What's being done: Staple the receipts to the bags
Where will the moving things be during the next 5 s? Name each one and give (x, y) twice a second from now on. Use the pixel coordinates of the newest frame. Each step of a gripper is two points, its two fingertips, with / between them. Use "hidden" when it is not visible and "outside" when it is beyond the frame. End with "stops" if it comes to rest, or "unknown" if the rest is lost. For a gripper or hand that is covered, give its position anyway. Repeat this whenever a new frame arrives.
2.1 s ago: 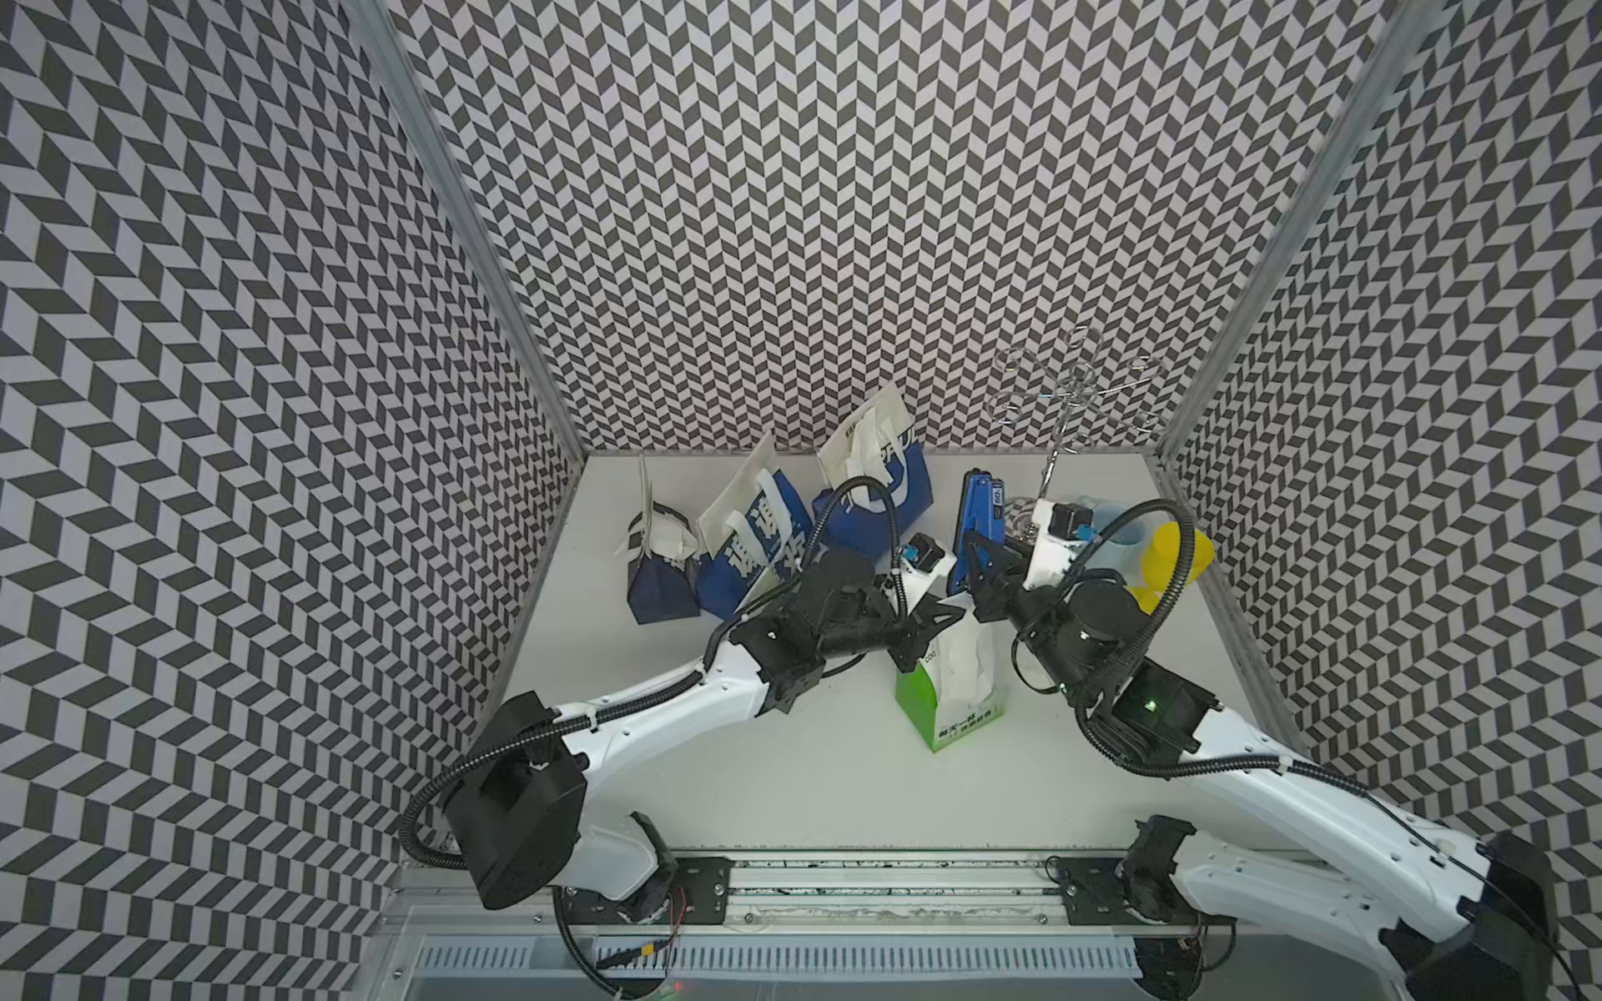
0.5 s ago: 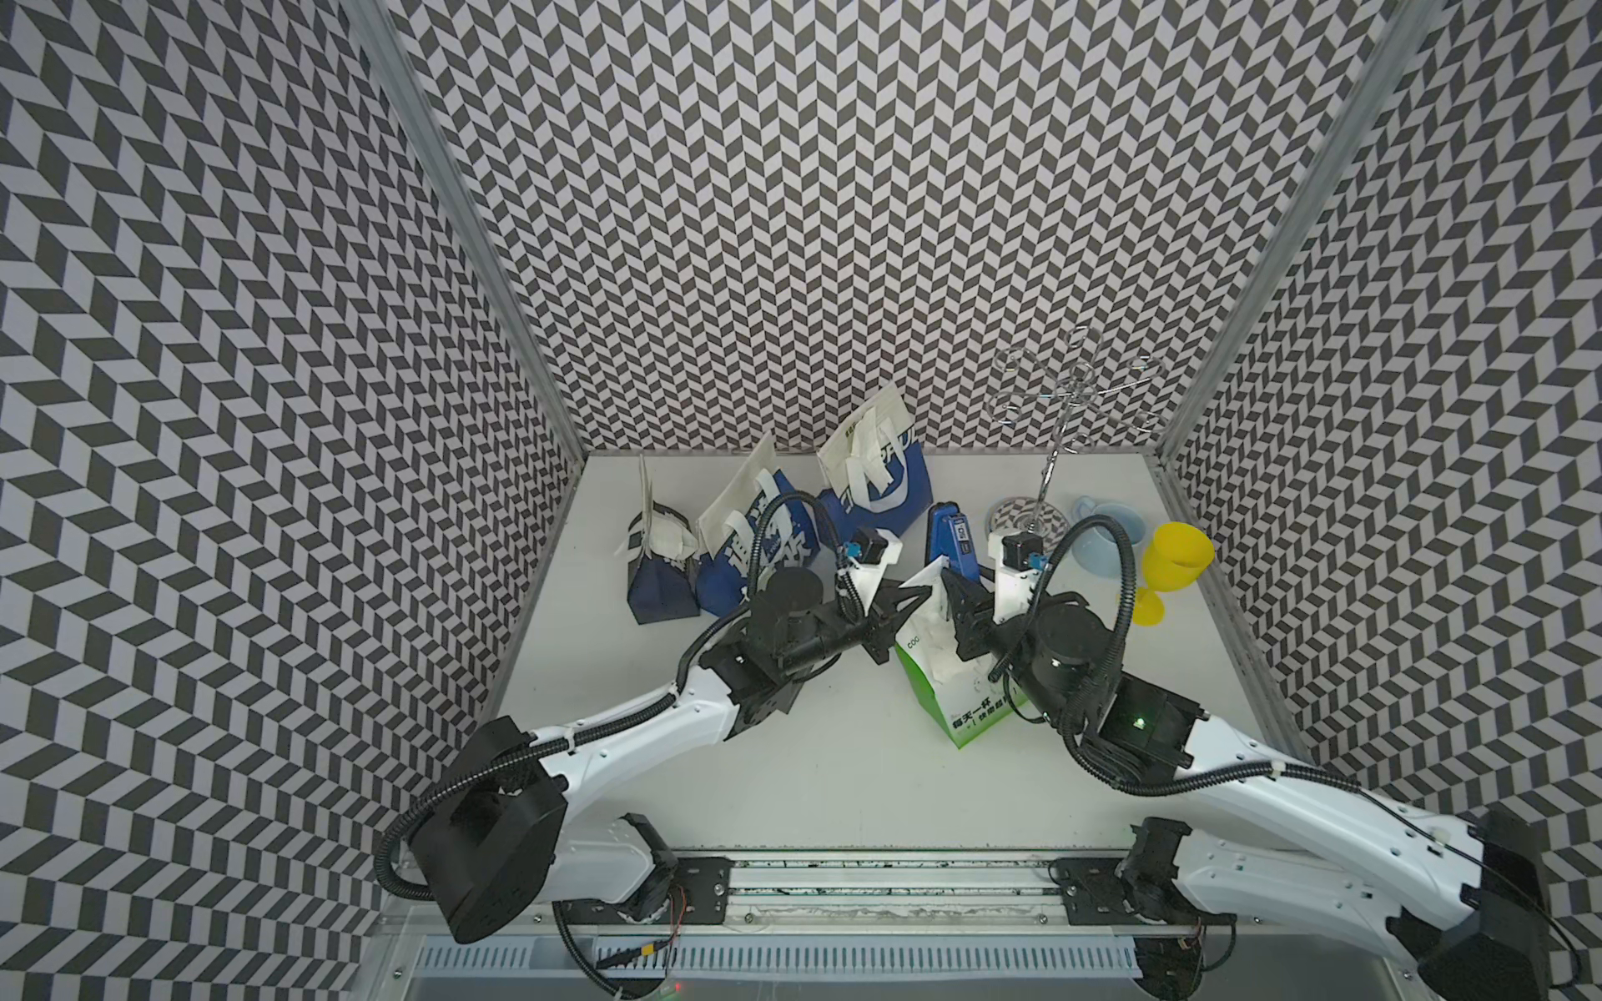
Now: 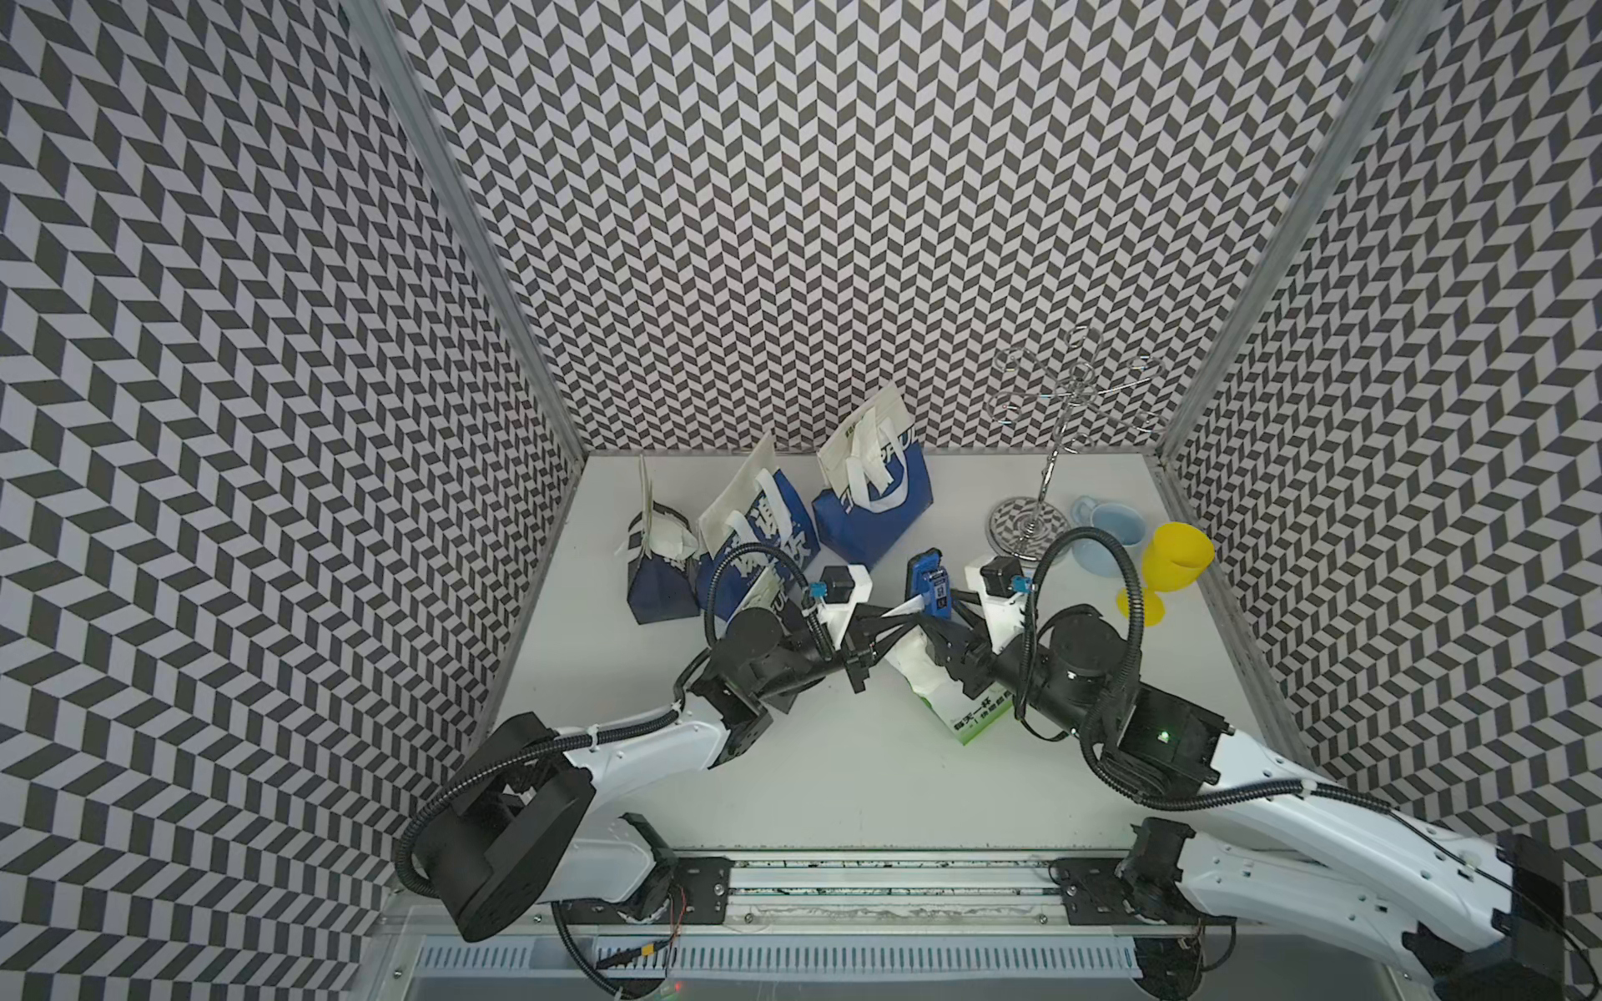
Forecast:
blue stapler: (931, 596) (921, 628) (927, 654) (936, 666) (941, 616) (944, 581) (991, 567) (1119, 533) (1096, 545) (1062, 551) (1041, 555)
green and white bag: (951, 676) (944, 686) (926, 715) (916, 741) (931, 681) (929, 651) (932, 633) (951, 588) (939, 552) stops
robot's left gripper: (919, 615)/(920, 616) (911, 626)/(911, 628) (913, 656)/(913, 658) (916, 670)/(916, 672) (923, 619)/(924, 620) (924, 584)/(925, 585) (929, 587)/(930, 589) (930, 533)/(931, 535) (910, 466)/(951, 489) (737, 380)/(795, 383) (704, 477)/(750, 473)
robot's right gripper: (920, 612)/(946, 594) (957, 622)/(999, 573) (929, 687)/(958, 618) (908, 680)/(914, 657) (928, 641)/(962, 590) (945, 622)/(977, 595) (937, 593)/(951, 587) (1086, 549)/(1104, 554) (1077, 566)/(1095, 569) (1036, 576)/(1054, 576) (1011, 584)/(1027, 582)

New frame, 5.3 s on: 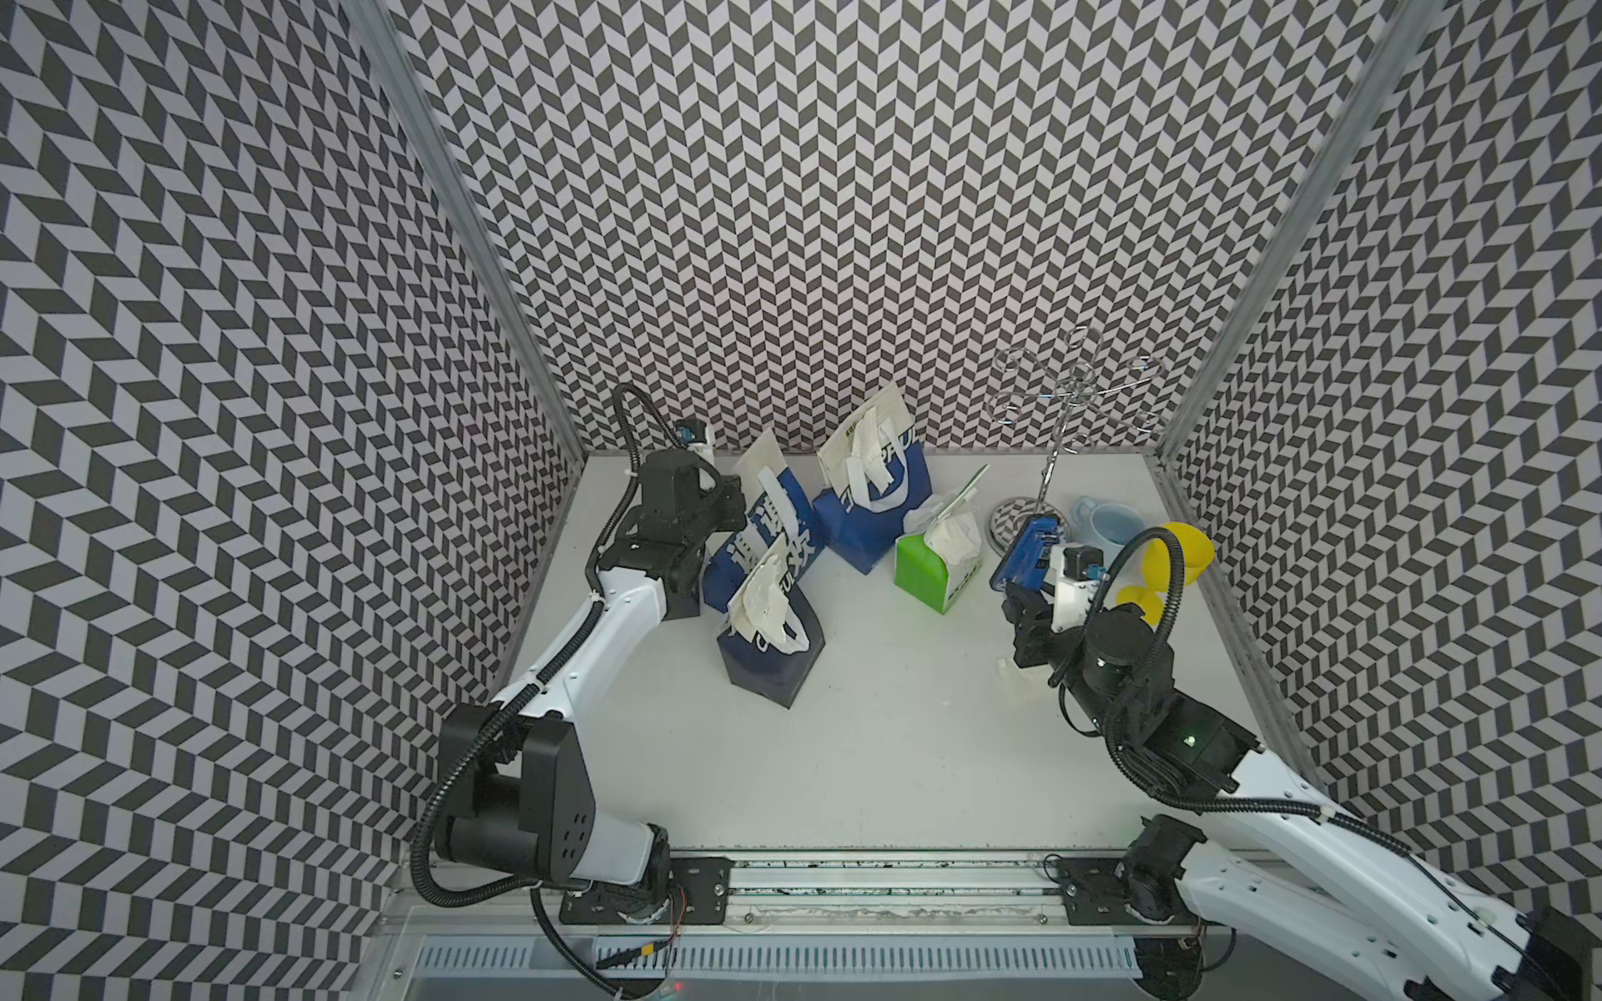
blue stapler: (1026, 558) (1027, 557) (1029, 556) (1066, 553) (1063, 566) (1086, 624) (1094, 669) stops
blue bag with white characters: (761, 533) (791, 484) (822, 435) (904, 561) (894, 604) (900, 650) (899, 647) (897, 634) stops
navy bag with white handles: (766, 628) (766, 628) (766, 628) (766, 628) (753, 636) (742, 631) stops
robot's left gripper: (724, 482)/(740, 482) (719, 433)/(720, 433) (731, 388)/(733, 388) (814, 486)/(814, 487) (891, 589)/(891, 590) (891, 590)/(891, 591) (900, 601)/(901, 602) (892, 588)/(894, 589) (884, 566)/(885, 567) stops
robot's right gripper: (1011, 584)/(1027, 582) (1013, 583)/(1030, 581) (1013, 584)/(1029, 581) (1047, 578)/(1064, 579) (1050, 585)/(1067, 587) (1076, 636)/(1091, 643) (1086, 654)/(1104, 667) (1060, 621)/(1108, 646) (988, 671)/(1039, 675) (999, 683)/(1030, 683) (1019, 662)/(1020, 663)

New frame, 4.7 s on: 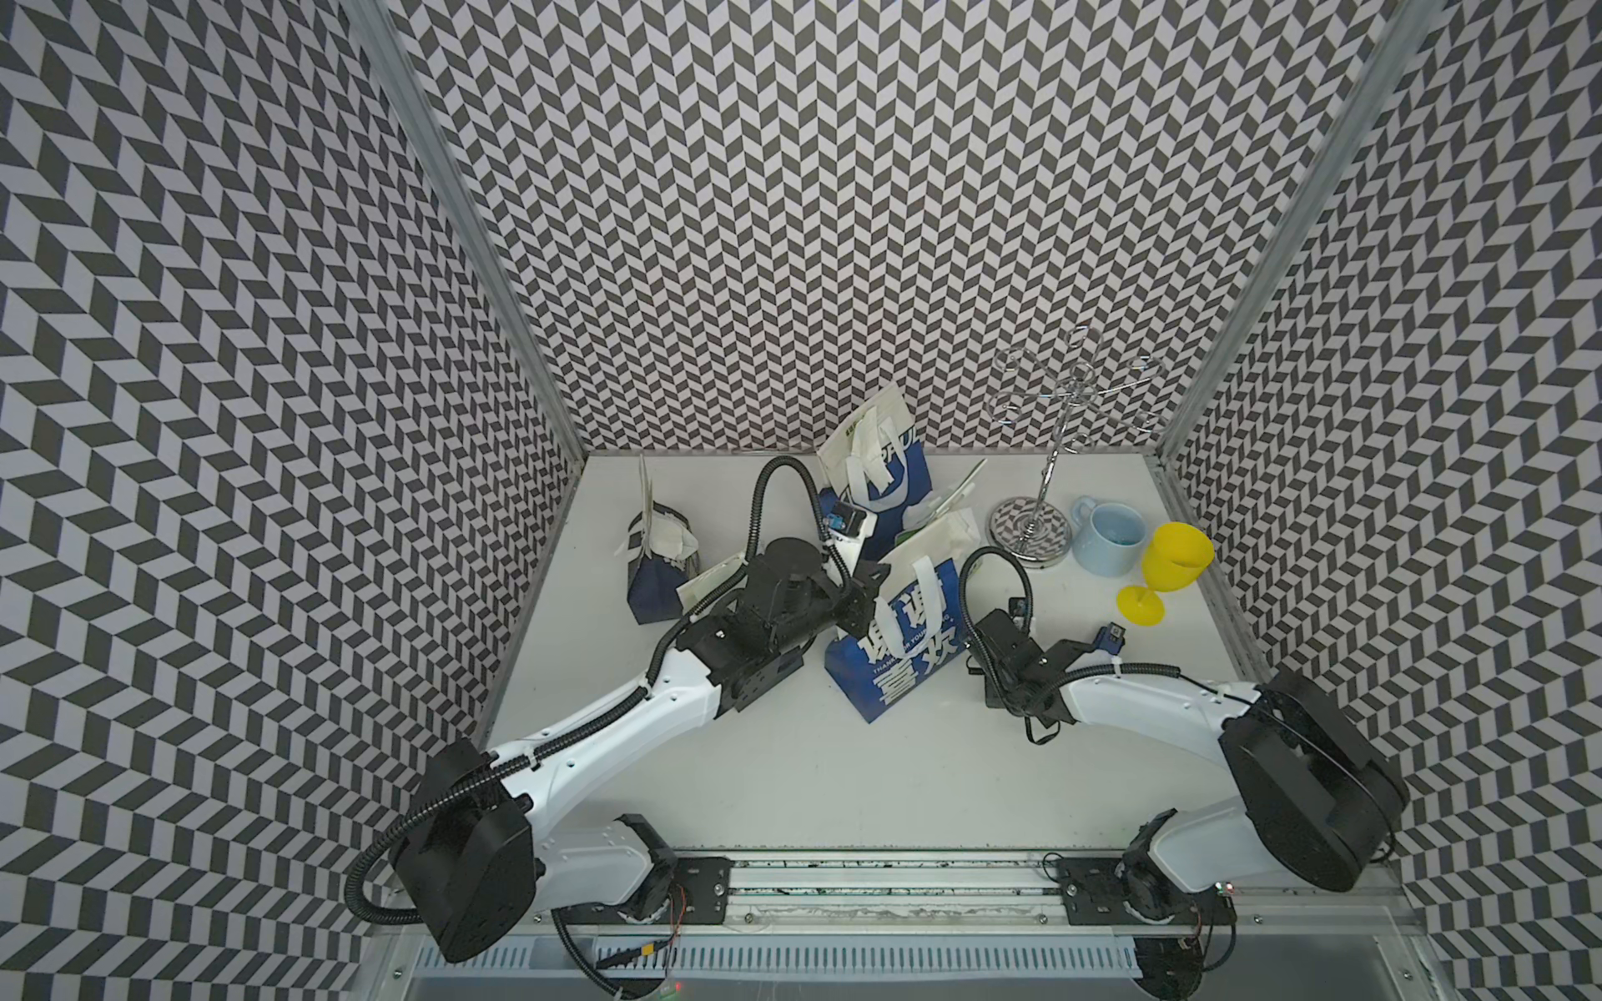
white paper receipt: hidden hidden (950, 568) (939, 574) (936, 580) (934, 584) (940, 588) (943, 594) (950, 607) (955, 618) (955, 620)
robot's left gripper: (886, 568)/(887, 568) (891, 571)/(892, 572) (900, 571)/(917, 582) (900, 572)/(928, 592) (910, 571)/(939, 595) (922, 577)/(934, 588) (930, 578)/(931, 579) (917, 578)/(918, 579) (929, 599)/(930, 600) (931, 608)/(932, 609) (925, 597)/(938, 618)
robot's right gripper: (1015, 678)/(1023, 678) (998, 642)/(1000, 642) (943, 576)/(944, 576) (930, 569)/(931, 569) (920, 577)/(921, 577) (917, 576)/(918, 576) (931, 556)/(949, 565) (972, 590)/(993, 590) (970, 582)/(985, 576) (951, 598)/(956, 595) (946, 602)/(947, 602)

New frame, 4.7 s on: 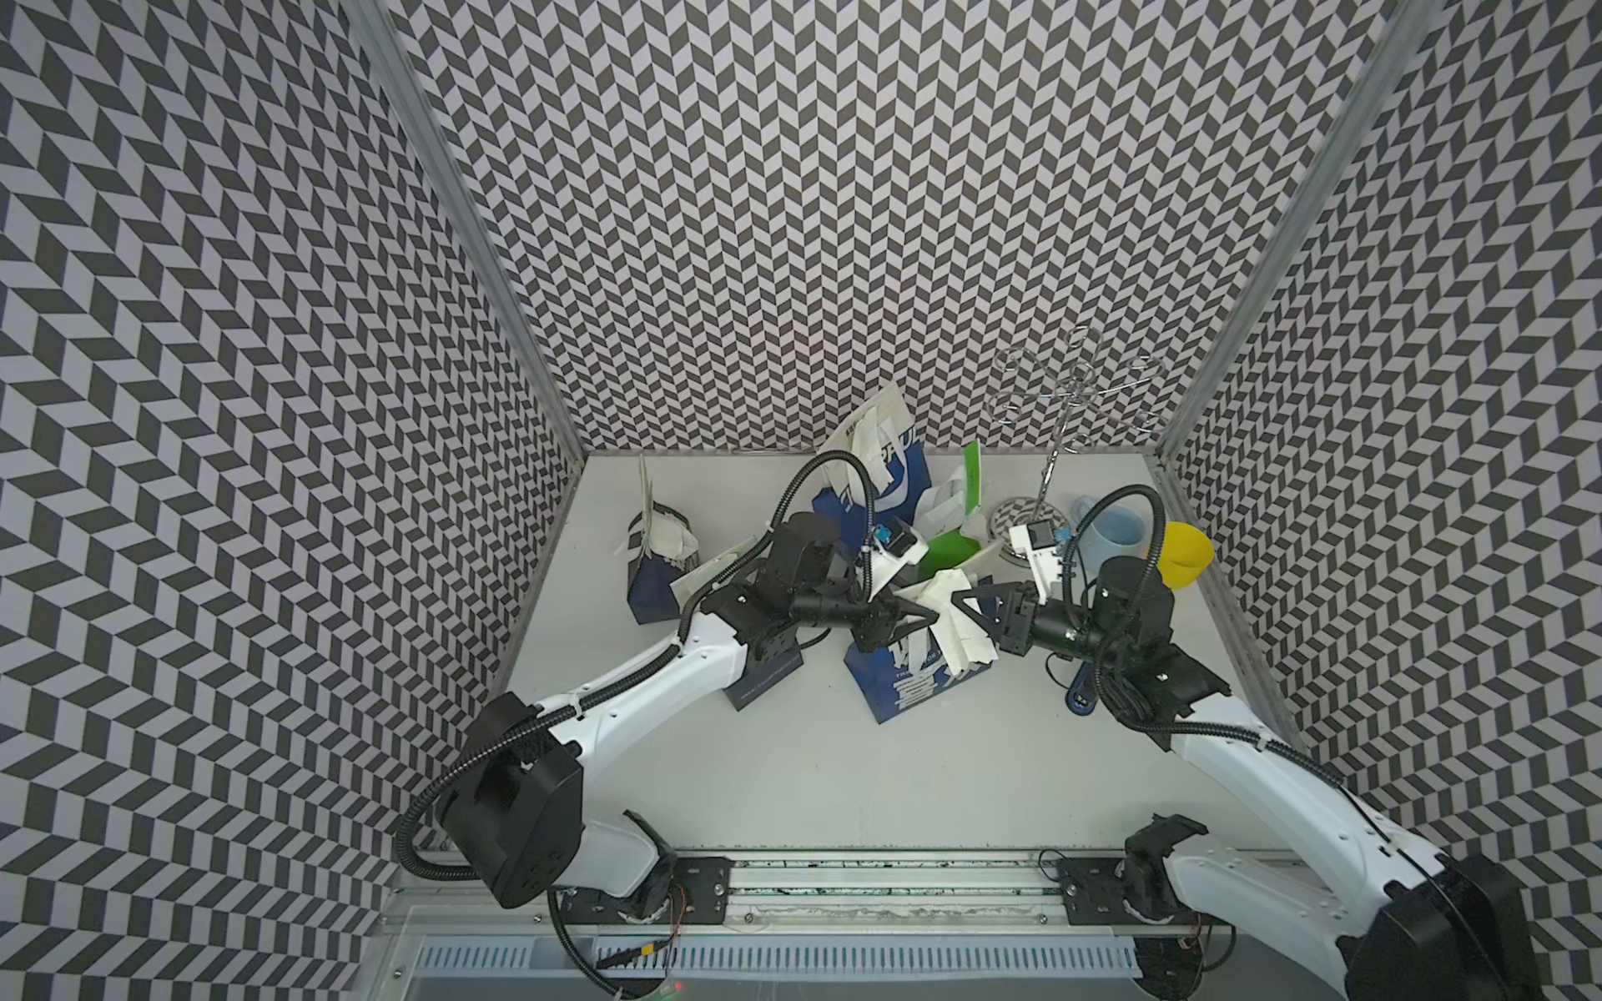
blue stapler: (1091, 678) (1091, 678) (1091, 678) (1091, 678) (1091, 678) (1091, 678) (1091, 678) (1091, 678) (1086, 581) (1080, 485) (991, 487)
white paper receipt: (956, 621) (955, 619) (954, 617) (954, 617) (955, 616) (957, 612) (962, 609) (976, 611) (983, 614) stops
robot's left gripper: (926, 599)/(937, 619) (924, 593)/(937, 613) (922, 571)/(928, 581) (919, 572)/(928, 584) (914, 573)/(926, 590) (916, 574)/(916, 575) (935, 575)/(936, 576) (948, 579)/(949, 580) (952, 584)/(952, 585) (958, 585)/(959, 586) (965, 585)/(966, 586)
robot's right gripper: (951, 598)/(952, 597) (946, 601)/(946, 601) (949, 595)/(950, 595) (951, 594)/(951, 594) (950, 590)/(950, 590) (948, 593)/(953, 594) (1039, 565)/(1086, 591) (1082, 659)/(1126, 687) (1073, 662)/(1088, 671) (1092, 493)/(1105, 499) (964, 504)/(975, 506)

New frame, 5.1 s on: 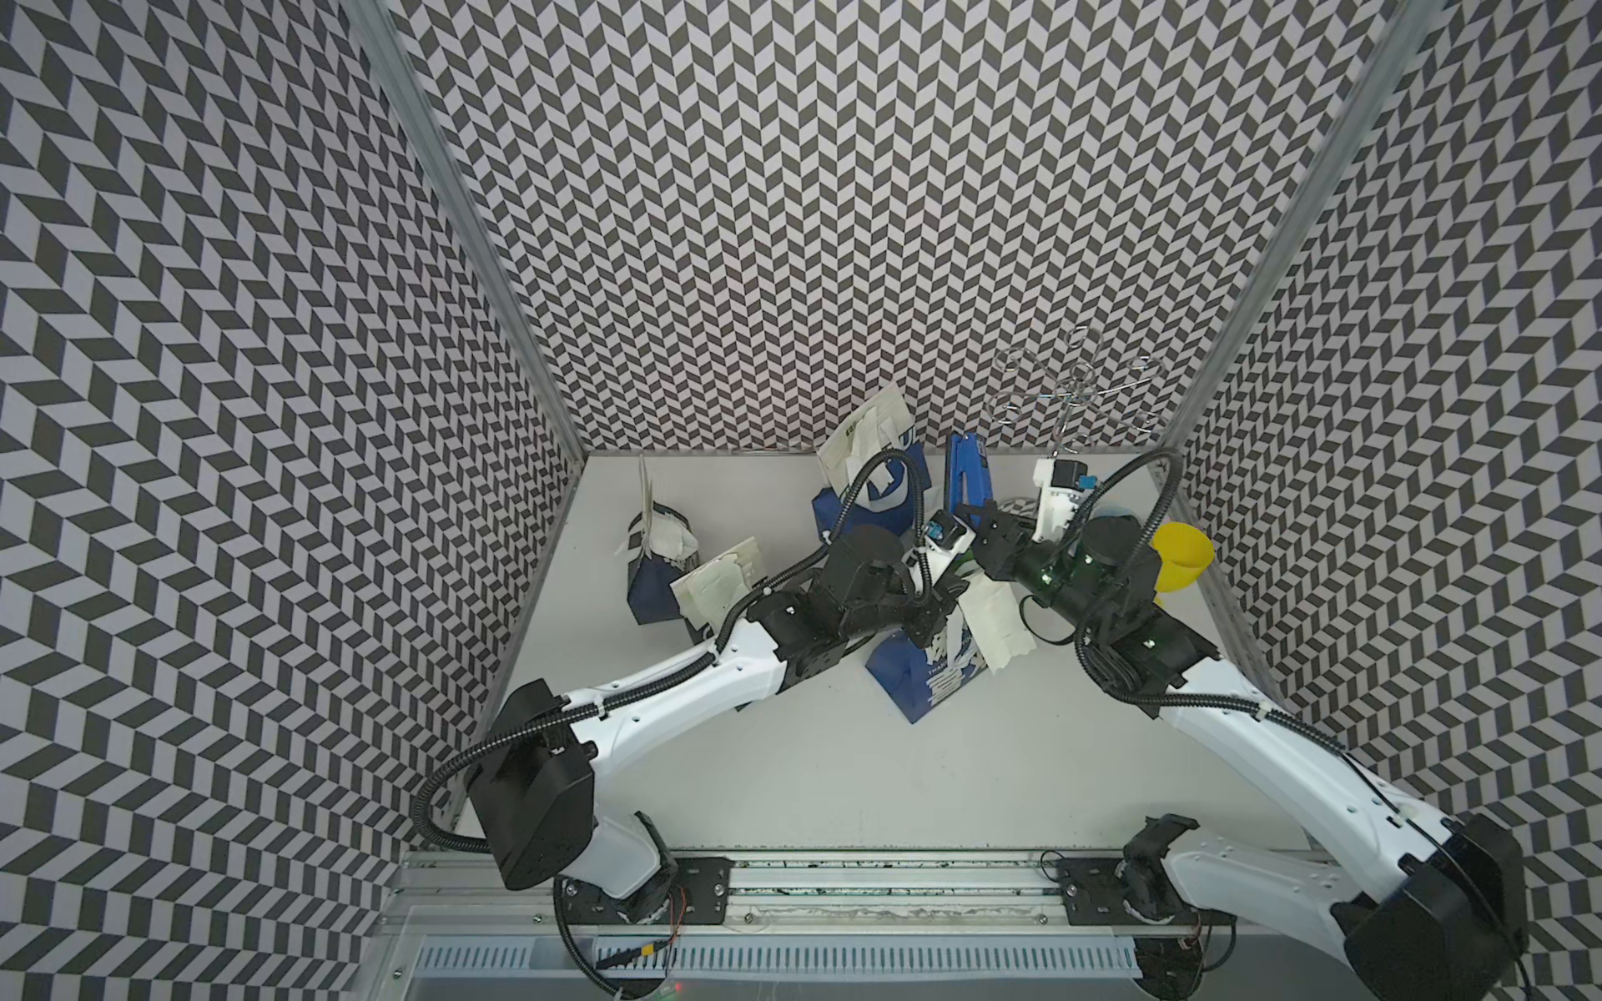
robot's left gripper: (964, 584)/(965, 585) (960, 581)/(961, 582) (958, 576)/(959, 577) (951, 575)/(952, 575) (945, 574)/(946, 575) (944, 573)/(946, 574) (935, 571)/(936, 572) (936, 574)/(937, 575) (949, 577)/(950, 577) stops
robot's right gripper: (960, 508)/(972, 510) (963, 528)/(977, 529) (971, 523)/(985, 524) (963, 525)/(979, 525) (958, 530)/(974, 529) (954, 534)/(972, 532) (941, 536)/(959, 533) (928, 535)/(945, 530) (926, 535)/(942, 528) (946, 546)/(961, 541) (954, 551)/(968, 546)

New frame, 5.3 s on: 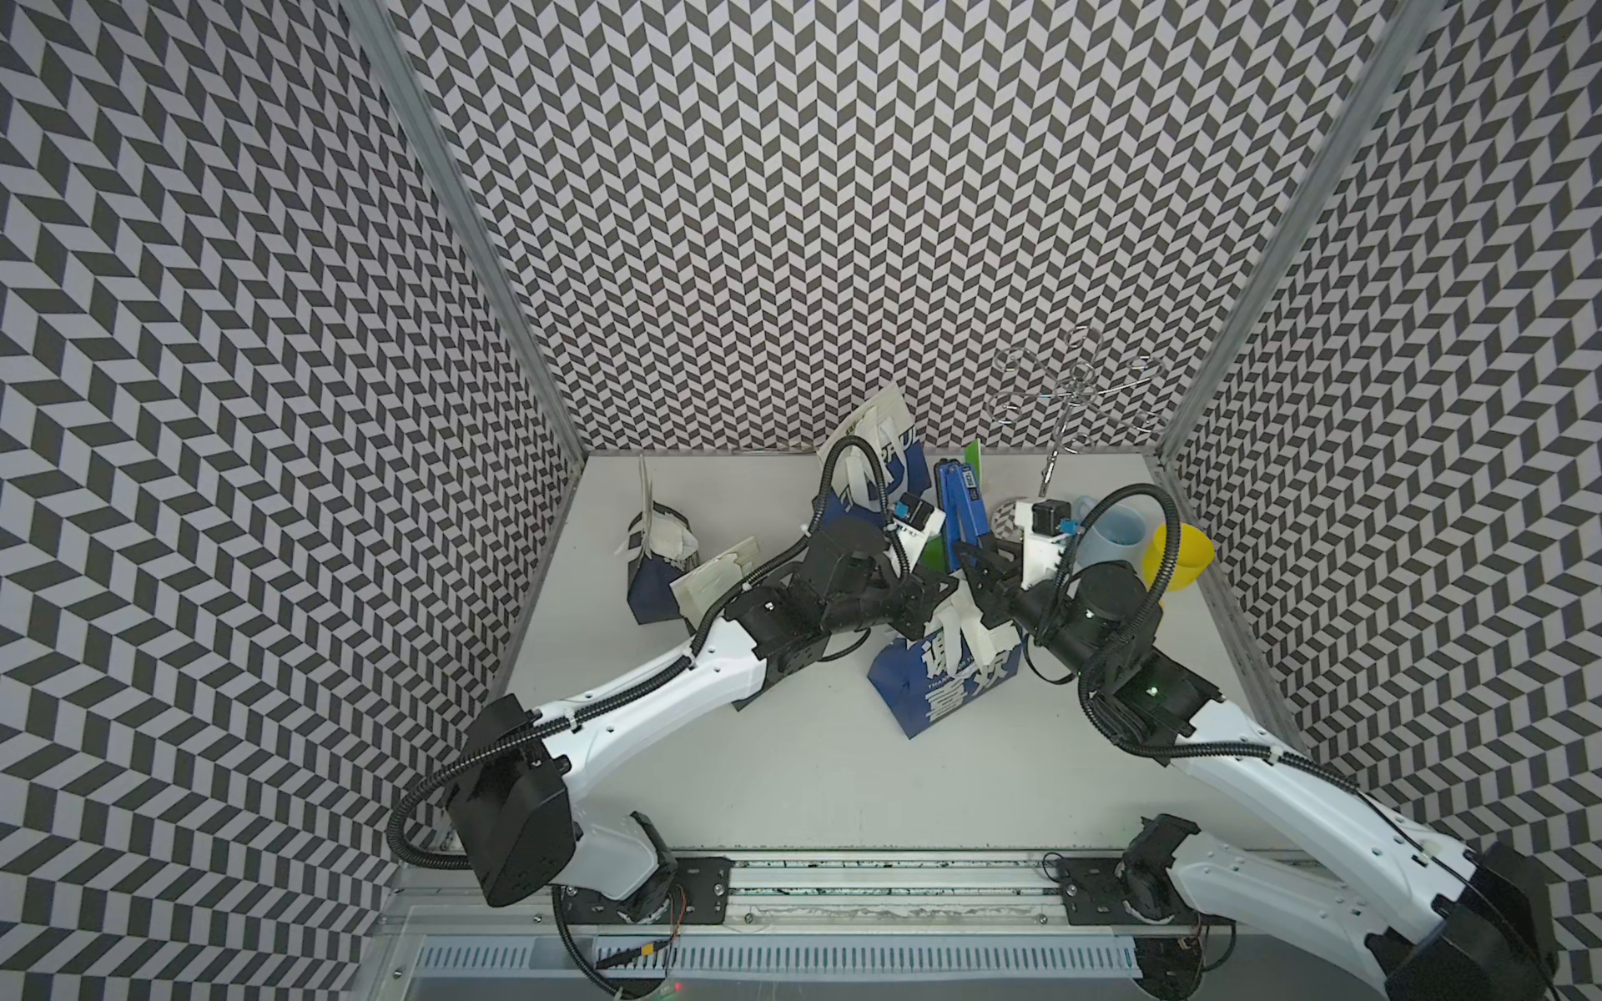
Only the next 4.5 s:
blue stapler: (964, 518) (960, 507) (955, 500) (952, 501) (946, 507) (941, 517) (943, 532) (948, 561) (944, 605) (941, 636)
blue bag with white characters: (946, 658) (941, 651) (941, 646) (941, 646) (941, 646) (941, 646) (938, 646) (932, 648) (924, 669) (919, 683)
white paper receipt: (986, 628) (981, 621) (972, 608) (974, 609) (974, 610) (974, 609) (970, 612) (962, 615) (950, 635) (941, 648)
robot's left gripper: (952, 580)/(953, 581) (960, 575)/(962, 576) (932, 560)/(933, 560) (933, 564)/(934, 564) (934, 567)/(936, 567) (935, 565)/(936, 565) (924, 570)/(925, 571) (919, 587)/(920, 588) (903, 624)/(904, 626) (897, 637)/(897, 639)
robot's right gripper: (954, 545)/(969, 539) (951, 536)/(966, 530) (952, 533)/(966, 527) (946, 534)/(961, 528) (941, 535)/(955, 529) (932, 547)/(947, 542) (941, 565)/(956, 560) (937, 589)/(968, 574) (984, 586)/(1027, 556) (975, 670)/(1003, 614)

